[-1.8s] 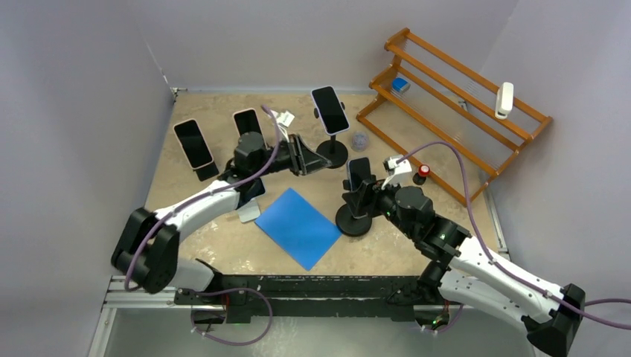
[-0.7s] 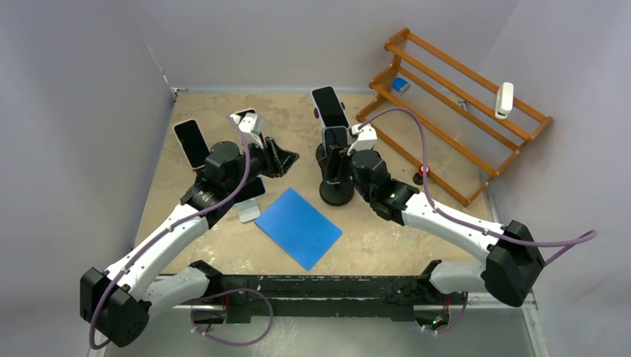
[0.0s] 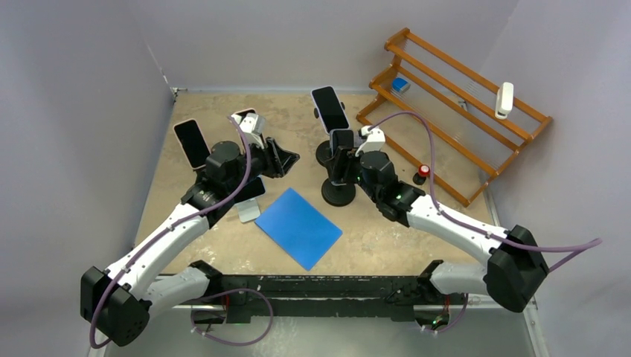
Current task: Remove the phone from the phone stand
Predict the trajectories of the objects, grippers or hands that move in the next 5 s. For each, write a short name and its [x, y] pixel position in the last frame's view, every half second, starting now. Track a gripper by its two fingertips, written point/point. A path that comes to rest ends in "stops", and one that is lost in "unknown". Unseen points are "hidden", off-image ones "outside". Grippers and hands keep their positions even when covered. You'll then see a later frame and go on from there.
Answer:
robot's left gripper: [288, 152]/[297, 155] [290, 154]/[299, 157] [290, 154]/[304, 159] [291, 154]/[310, 163] [294, 156]/[313, 165] [300, 160]/[318, 167] [301, 160]/[318, 167] [302, 159]/[319, 165] [317, 155]/[330, 161] [323, 158]/[329, 160] [331, 159]/[332, 160]
robot's right gripper: [327, 162]/[349, 161] [328, 163]/[356, 161] [337, 164]/[365, 157] [340, 168]/[363, 162] [334, 170]/[357, 163] [332, 167]/[355, 160] [331, 165]/[354, 160] [331, 166]/[349, 163] [328, 169]/[349, 163] stops

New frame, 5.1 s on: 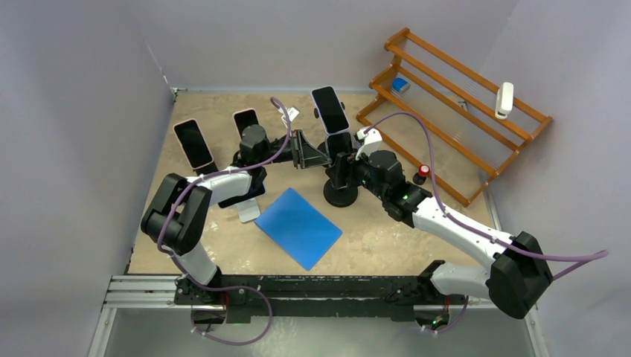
black phone: [341, 154] [341, 153] [340, 151] [342, 153] [345, 157] [348, 158] [351, 160] [355, 161] [328, 166] [311, 169] [310, 171]
robot's left gripper: [331, 159]/[332, 160] [331, 158]/[332, 158] [330, 156]/[332, 156] [332, 157]/[334, 157] [333, 161]/[334, 161] [331, 158]/[332, 158] [327, 158]/[330, 158] [315, 153]/[323, 154] [300, 154]/[309, 159] [301, 166]/[309, 167] [307, 169]/[308, 170]
robot's right gripper: [327, 170]/[348, 164] [327, 170]/[351, 163] [328, 168]/[355, 160] [327, 169]/[350, 164] [329, 175]/[349, 169] [329, 179]/[346, 172] [334, 182]/[351, 175] [342, 188]/[359, 178] [312, 192]/[332, 180] [293, 189]/[316, 180] [292, 191]/[315, 181]

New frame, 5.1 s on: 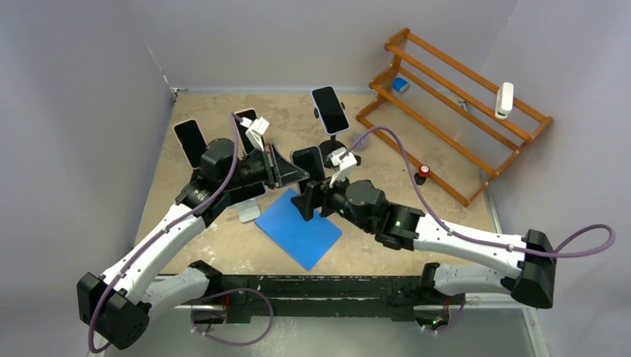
black phone: [310, 172] [307, 195] [304, 214] [310, 226] [316, 235] [311, 237] [310, 239] [311, 240] stops
robot's left gripper: [307, 173]/[308, 173] [305, 192]/[306, 192] [302, 209]/[302, 211] [293, 187]/[301, 198] [264, 177]/[283, 184] [264, 179]/[282, 188] stops
robot's right gripper: [291, 198]/[315, 186] [302, 223]/[316, 204] [301, 221]/[303, 214] [307, 224]/[308, 223] [317, 239]/[319, 238] [308, 234]/[309, 234] [307, 238]/[308, 238] [304, 237]/[313, 239] [317, 235]/[330, 238] [336, 200]/[352, 202] [337, 181]/[362, 182]

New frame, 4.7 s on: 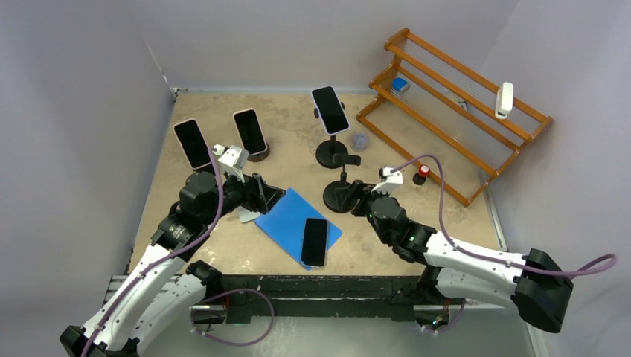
black round-base phone stand: [341, 185] [341, 185] [341, 185] [356, 170] [373, 158] [382, 153] [387, 151] stops
robot's right gripper: [336, 189]/[359, 191] [334, 181]/[358, 180] [333, 174]/[343, 174] [349, 167]/[354, 167] [382, 139]/[387, 140] [386, 139]/[391, 141] [380, 137]/[395, 141] [376, 131]/[402, 140] [379, 140]/[407, 148] [357, 136]/[386, 138] [322, 115]/[352, 113]

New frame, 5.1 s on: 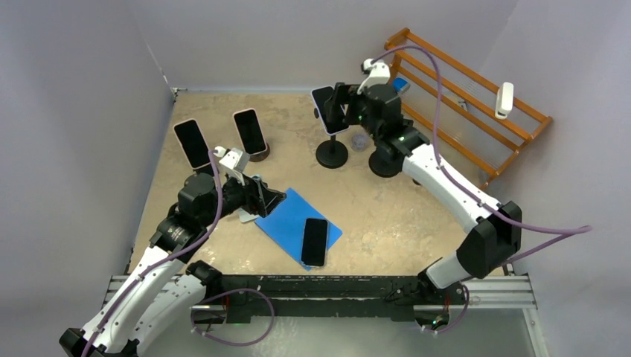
phone in lavender case: [330, 109] [330, 109] [330, 109] [330, 109] [330, 109] [330, 109] [330, 109] [330, 109] [330, 109] [331, 119] [332, 136]
black round-base stand with side clamps: [331, 140] [331, 140] [331, 140] [331, 140] [331, 140] [331, 140] [331, 140] [331, 140] [331, 140] [331, 149] [331, 166]
robot's right gripper: [327, 103]/[357, 102] [326, 110]/[354, 106] [326, 114]/[352, 110] [322, 114]/[349, 109] [321, 114]/[347, 108] [321, 113]/[348, 106] [320, 118]/[346, 110] [320, 121]/[346, 113] [320, 123]/[344, 115] [322, 128]/[344, 121] [328, 148]/[351, 141]

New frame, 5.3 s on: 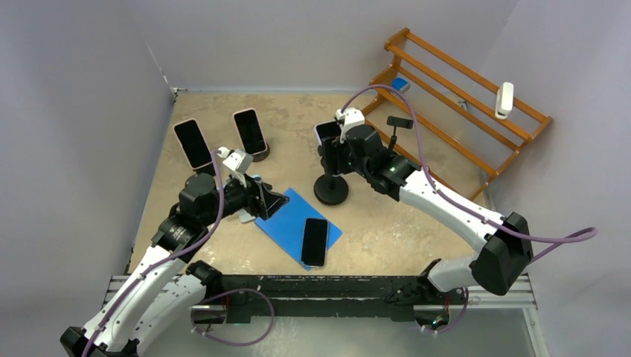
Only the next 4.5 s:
robot's left gripper: [273, 186]/[288, 197] [273, 186]/[288, 196] [273, 186]/[288, 196] [273, 186]/[288, 196] [274, 186]/[289, 197] [274, 186]/[289, 197] [273, 186]/[289, 196] [285, 175]/[299, 179] [306, 162]/[316, 163] [312, 158]/[318, 158]
robot's right gripper: [324, 160]/[347, 152] [322, 162]/[345, 156] [317, 157]/[345, 149] [325, 146]/[355, 139] [318, 161]/[346, 151] [317, 163]/[345, 153] [319, 163]/[345, 154] stops

